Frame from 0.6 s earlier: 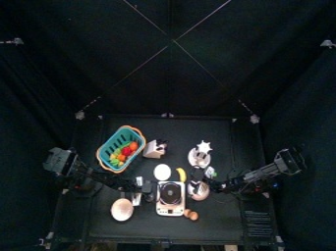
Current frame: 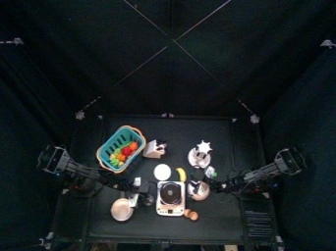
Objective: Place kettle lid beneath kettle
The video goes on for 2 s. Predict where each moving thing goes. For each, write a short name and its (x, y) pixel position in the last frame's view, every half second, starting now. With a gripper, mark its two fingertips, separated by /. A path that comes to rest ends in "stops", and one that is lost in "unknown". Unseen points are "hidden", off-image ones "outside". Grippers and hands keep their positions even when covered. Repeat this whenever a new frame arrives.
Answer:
left gripper: (150, 204)/(151, 201) (166, 213)/(167, 210) (178, 208)/(180, 204) (190, 204)/(192, 198) (197, 201)/(200, 194)
right gripper: (191, 176)/(188, 180) (194, 172)/(192, 176) (197, 171)/(195, 174) (201, 169)/(199, 172) (203, 168)/(201, 171)

